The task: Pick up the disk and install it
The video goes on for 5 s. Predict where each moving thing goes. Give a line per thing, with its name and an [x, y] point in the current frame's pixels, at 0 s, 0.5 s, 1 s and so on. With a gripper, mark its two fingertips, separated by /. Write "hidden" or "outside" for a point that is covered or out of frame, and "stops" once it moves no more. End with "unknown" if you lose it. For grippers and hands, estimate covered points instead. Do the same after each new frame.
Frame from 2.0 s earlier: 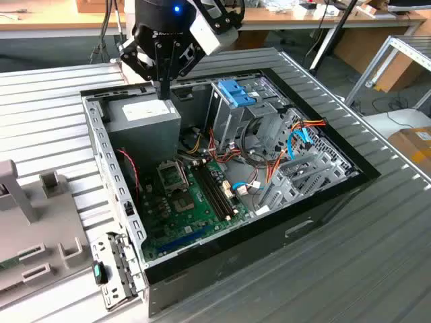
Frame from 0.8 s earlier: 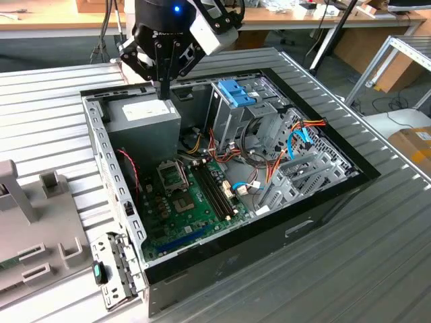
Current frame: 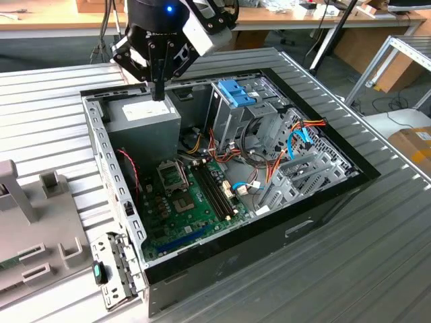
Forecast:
gripper: [158, 98]/[158, 98] [158, 98]/[158, 99] [156, 99]/[156, 99] [152, 100]/[151, 100] [148, 100]/[147, 100] [145, 101]/[144, 101] [141, 101]/[141, 101] [138, 102]/[137, 102] [132, 103]/[131, 103] [124, 105]/[124, 105] [115, 106]/[115, 106]

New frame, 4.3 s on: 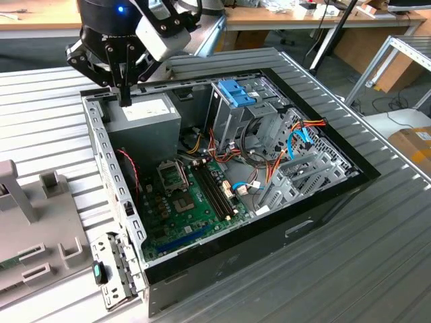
gripper: [126, 104]/[125, 104] [120, 105]/[120, 105] [111, 107]/[110, 107] [98, 109]/[98, 109] [98, 109]/[98, 109] [88, 111]/[88, 111] [79, 113]/[78, 113] [66, 115]/[65, 115] [61, 116]/[61, 116] [55, 117]/[55, 117] [53, 117]/[53, 117]

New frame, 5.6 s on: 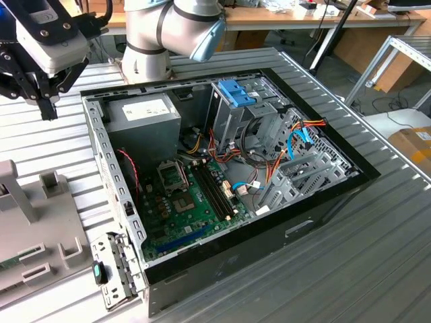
gripper: [52, 118]/[51, 118] [44, 119]/[43, 119] [35, 121]/[34, 121] [11, 125]/[10, 125] outside outside outside outside outside outside outside

